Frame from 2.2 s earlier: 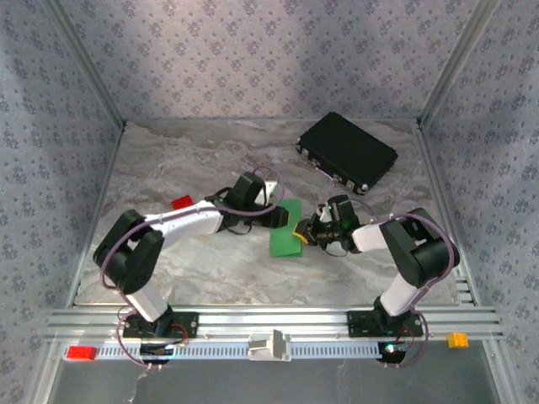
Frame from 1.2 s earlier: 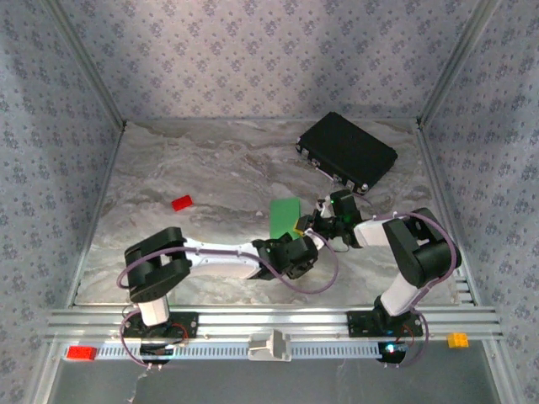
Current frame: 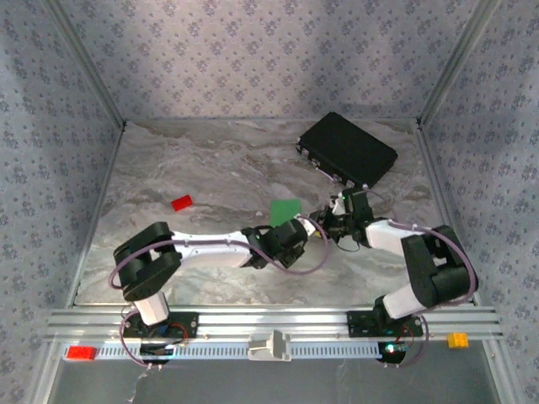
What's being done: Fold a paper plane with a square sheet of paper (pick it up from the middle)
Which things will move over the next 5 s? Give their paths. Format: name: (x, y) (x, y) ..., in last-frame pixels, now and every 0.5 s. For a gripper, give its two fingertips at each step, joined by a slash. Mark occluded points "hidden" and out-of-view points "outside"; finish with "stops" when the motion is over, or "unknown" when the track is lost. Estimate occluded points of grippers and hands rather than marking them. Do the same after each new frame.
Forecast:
robot's left gripper: (293, 244)/(293, 244) (300, 241)/(300, 241) (300, 239)/(300, 239) (297, 241)/(297, 241) (293, 240)/(293, 240) (284, 239)/(284, 239) (284, 240)/(284, 240) (283, 239)/(285, 239) (283, 237)/(283, 237) (280, 233)/(280, 233) (279, 233)/(280, 233)
robot's right gripper: (305, 223)/(308, 226) (313, 227)/(316, 229) (306, 236)/(307, 236) (301, 236)/(302, 237) (298, 244)/(298, 244) (301, 245)/(301, 245) (295, 244)/(296, 244) (292, 244)/(292, 244) (296, 245)/(296, 245) stops

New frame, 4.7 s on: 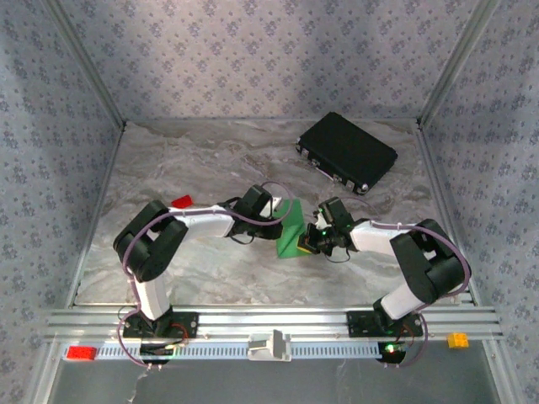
robot's right gripper: (299, 246)/(299, 246) (299, 246)/(299, 246) (299, 246)/(299, 246) (300, 245)/(300, 245) (301, 245)/(301, 245) (301, 245)/(301, 245) (298, 230)/(299, 231) (288, 227)/(288, 227) (292, 233)/(292, 233) (299, 225)/(299, 225) (307, 222)/(307, 222)

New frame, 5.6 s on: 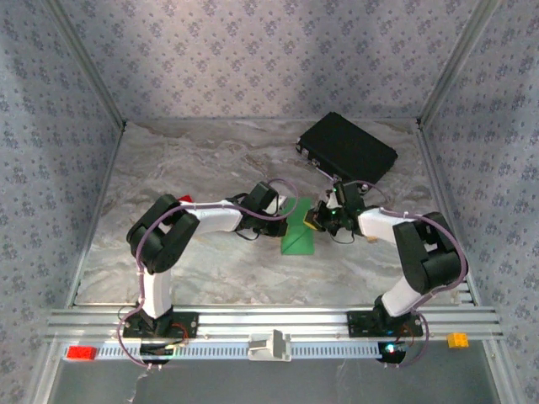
robot's left gripper: (285, 231)/(285, 231) (285, 231)/(285, 231) (285, 220)/(288, 221) (299, 244)/(299, 244) (298, 247)/(298, 247) (294, 251)/(294, 251) (295, 247)/(296, 248) (293, 246)/(294, 246) (290, 246)/(290, 246) (282, 253)/(282, 253) (295, 236)/(296, 236)

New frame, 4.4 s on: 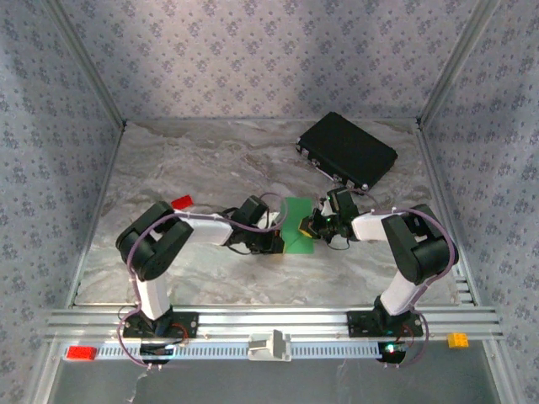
robot's left gripper: (284, 252)/(284, 252) (294, 235)/(294, 235) (291, 242)/(291, 242) (291, 243)/(291, 243) (291, 243)/(291, 243) (291, 243)/(291, 243) (290, 243)/(290, 243) (301, 233)/(301, 233) (300, 238)/(300, 238) (290, 245)/(291, 245) (283, 249)/(285, 249)
robot's right gripper: (300, 229)/(300, 229) (300, 229)/(300, 229) (300, 229)/(300, 229) (293, 232)/(293, 232) (308, 226)/(308, 226) (314, 218)/(315, 218) (302, 228)/(302, 228) stops

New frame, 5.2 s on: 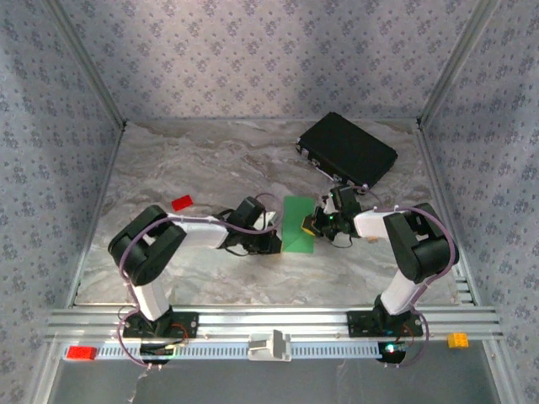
robot's left gripper: (281, 251)/(281, 251) (292, 234)/(292, 234) (286, 245)/(286, 245) (286, 245)/(286, 245) (287, 245)/(287, 245) (288, 245)/(288, 245) (292, 237)/(294, 237) (293, 229)/(294, 229) stops
robot's right gripper: (303, 227)/(303, 227) (303, 227)/(303, 227) (300, 225)/(300, 225) (296, 235)/(296, 235) (310, 225)/(310, 225) (317, 220)/(317, 220) (316, 232)/(318, 233) (313, 238)/(317, 242) (311, 243)/(317, 248) (308, 241)/(316, 246) (306, 231)/(314, 237)

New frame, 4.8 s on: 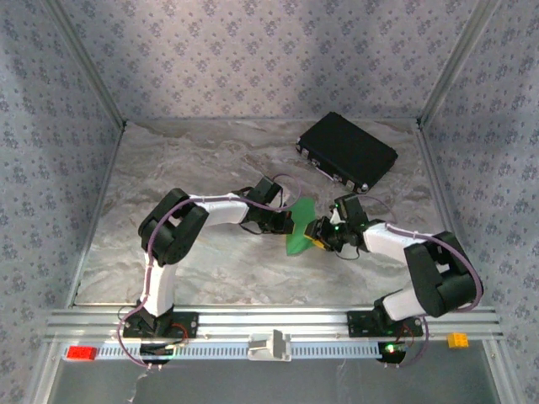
green folded paper: (301, 226) (301, 226) (301, 226) (301, 226) (302, 226) (303, 226) (306, 222) (312, 218) (317, 215) (320, 215) (321, 213)
robot's left gripper: (292, 233)/(292, 233) (292, 233)/(292, 233) (292, 233)/(292, 233) (292, 233)/(292, 233) (292, 233)/(292, 233) (288, 228)/(292, 228) (276, 216)/(281, 216) (243, 203)/(250, 202) (237, 203)/(244, 202) (234, 202)/(241, 200) (225, 204)/(233, 202)
robot's right gripper: (306, 234)/(313, 240) (307, 228)/(313, 234) (308, 226)/(312, 230) (309, 224)/(311, 227) (310, 226)/(310, 227) (311, 224)/(312, 224) (315, 221)/(315, 221) (320, 213)/(320, 214) (326, 216)/(326, 216) (326, 213)/(326, 213) (323, 210)/(323, 210)

